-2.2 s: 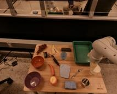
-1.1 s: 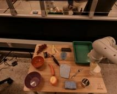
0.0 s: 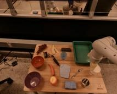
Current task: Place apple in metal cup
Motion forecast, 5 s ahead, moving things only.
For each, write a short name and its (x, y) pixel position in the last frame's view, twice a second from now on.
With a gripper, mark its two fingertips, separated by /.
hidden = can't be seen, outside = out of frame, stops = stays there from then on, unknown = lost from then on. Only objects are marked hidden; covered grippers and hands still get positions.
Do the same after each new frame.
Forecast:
robot's right gripper: (92, 69)/(88, 56) (90, 70)/(86, 57) (80, 74)/(75, 59) (75, 79)/(68, 65) (69, 84)/(61, 70) (62, 85)/(54, 71) (59, 87)/(52, 73) (57, 88)/(50, 74) (55, 87)/(48, 74) (55, 87)/(49, 73) (55, 87)/(49, 73)

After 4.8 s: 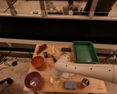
red and yellow apple: (54, 80) (54, 80) (54, 80) (54, 80) (54, 80) (54, 81) (54, 81) (60, 79) (69, 78) (76, 77) (80, 77)
robot's right gripper: (54, 87)/(49, 73) (55, 88)/(50, 74) (55, 88)/(50, 74) (55, 87)/(50, 74) (55, 87)/(51, 74) (55, 86)/(52, 75) (55, 83)/(53, 78) (56, 79)/(56, 78) (68, 77)/(68, 76) (77, 76)/(77, 75) (80, 75)/(80, 74)

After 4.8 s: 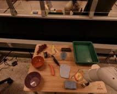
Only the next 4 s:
red and yellow apple: (79, 77) (81, 77) (84, 78) (86, 79) (86, 79) (86, 79) (87, 79) (87, 79) (87, 80)
robot's right gripper: (79, 75)/(79, 75) (82, 75)/(82, 74) (85, 76)/(85, 75) (87, 77)/(87, 76) (87, 78)/(87, 77) (87, 80)/(87, 75) (86, 84)/(89, 71) stops

